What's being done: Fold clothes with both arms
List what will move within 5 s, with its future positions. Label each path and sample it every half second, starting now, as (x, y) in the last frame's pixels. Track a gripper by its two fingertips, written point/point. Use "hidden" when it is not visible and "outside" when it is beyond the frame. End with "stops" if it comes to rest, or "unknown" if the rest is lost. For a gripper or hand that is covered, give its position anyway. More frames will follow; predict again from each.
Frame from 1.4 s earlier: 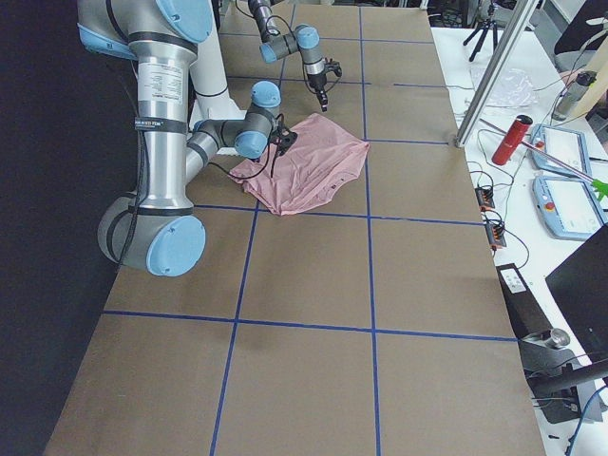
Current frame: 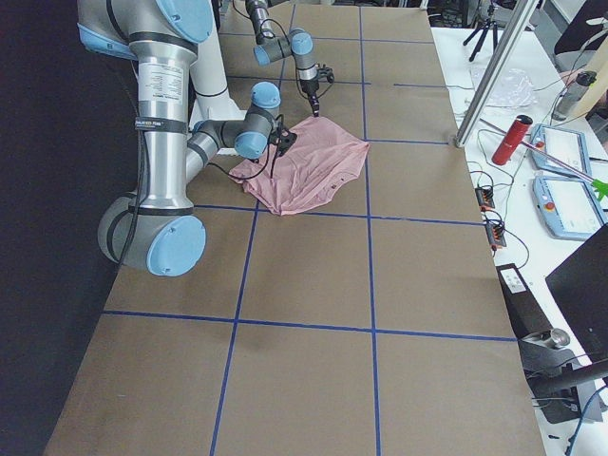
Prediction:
pink shirt: (305, 165) (307, 164) (308, 163) (317, 158) (338, 147) (342, 146) stops
robot's left gripper: (315, 115)/(317, 118) (315, 116)/(315, 116) (324, 112)/(324, 112) (354, 106)/(354, 106) (391, 113)/(391, 113) (401, 114)/(402, 115) (394, 101)/(396, 105) (382, 93)/(384, 96) stops
robot's right gripper: (272, 145)/(257, 162) (272, 146)/(257, 162) (272, 145)/(257, 161) (275, 142)/(260, 159) (282, 139)/(267, 156) (288, 138)/(273, 155) (289, 144)/(276, 160) (290, 150)/(278, 163) (295, 154)/(286, 165) (299, 156)/(289, 167) (299, 158)/(291, 167)

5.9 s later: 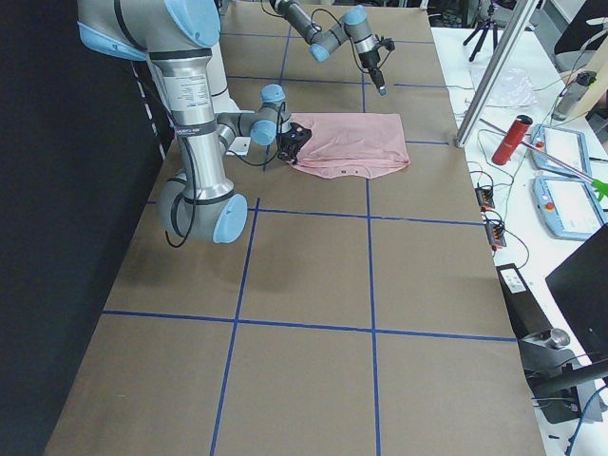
robot's left gripper: (380, 93)/(383, 96) (380, 93)/(383, 96) (380, 93)/(383, 96) (380, 94)/(382, 97) (379, 94)/(382, 97) (379, 95)/(382, 97) (378, 95)/(381, 98) (378, 95)/(381, 98) (363, 97)/(367, 99) (321, 106)/(326, 109) (297, 110)/(301, 115)

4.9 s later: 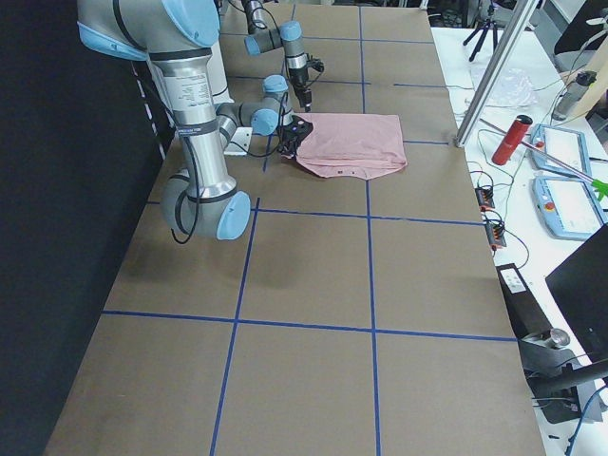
robot's left gripper: (299, 110)/(304, 114) (291, 112)/(296, 116) (288, 114)/(292, 118) (287, 116)/(289, 119) (287, 113)/(287, 113) (284, 85)/(284, 85) (319, 83)/(319, 84) (343, 92)/(343, 92) (376, 100)/(377, 101) (384, 90)/(386, 93) (382, 56)/(382, 59)
robot's right gripper: (295, 159)/(295, 160) (295, 160)/(294, 160) (295, 160)/(294, 160) (295, 160)/(294, 160) (294, 159)/(293, 159) (286, 141)/(286, 142) (321, 135)/(320, 135) (349, 146)/(348, 146) (388, 161)/(386, 165) (412, 162)/(405, 177) (422, 191)/(417, 213)

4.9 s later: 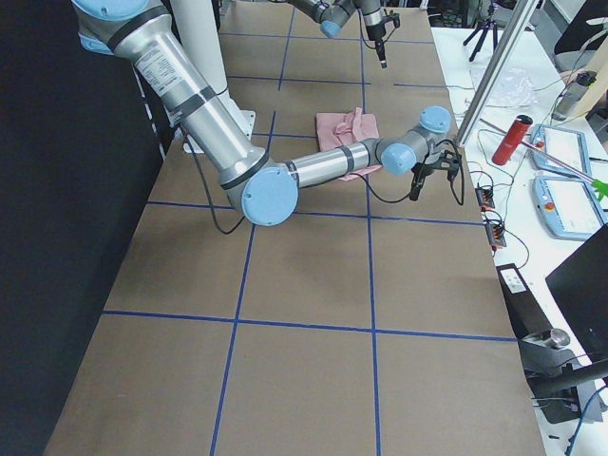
robot's left gripper: (383, 64)/(383, 67) (374, 20)/(372, 23) outside outside outside outside outside stops
robot's right gripper: (419, 182)/(414, 202) (409, 240)/(409, 269) (369, 278)/(372, 310) (339, 273)/(342, 306) (328, 267)/(330, 299) (328, 267)/(331, 299) (332, 262)/(336, 294) stops

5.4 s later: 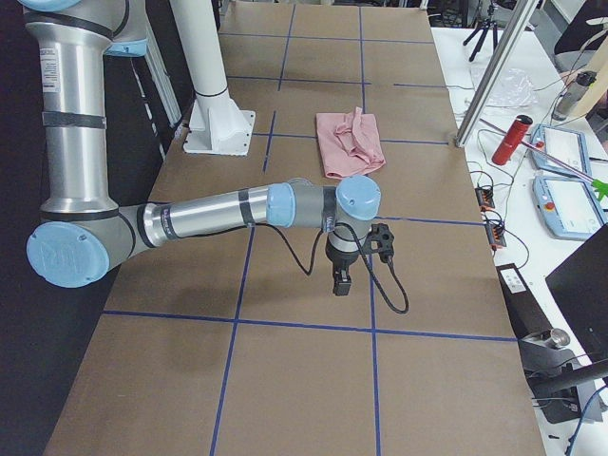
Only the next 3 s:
robot's right gripper: (333, 259)/(337, 291) (331, 263)/(335, 294) (327, 267)/(330, 299) (325, 268)/(328, 300) (325, 269)/(328, 301) (321, 276)/(322, 308) (313, 291)/(312, 323)

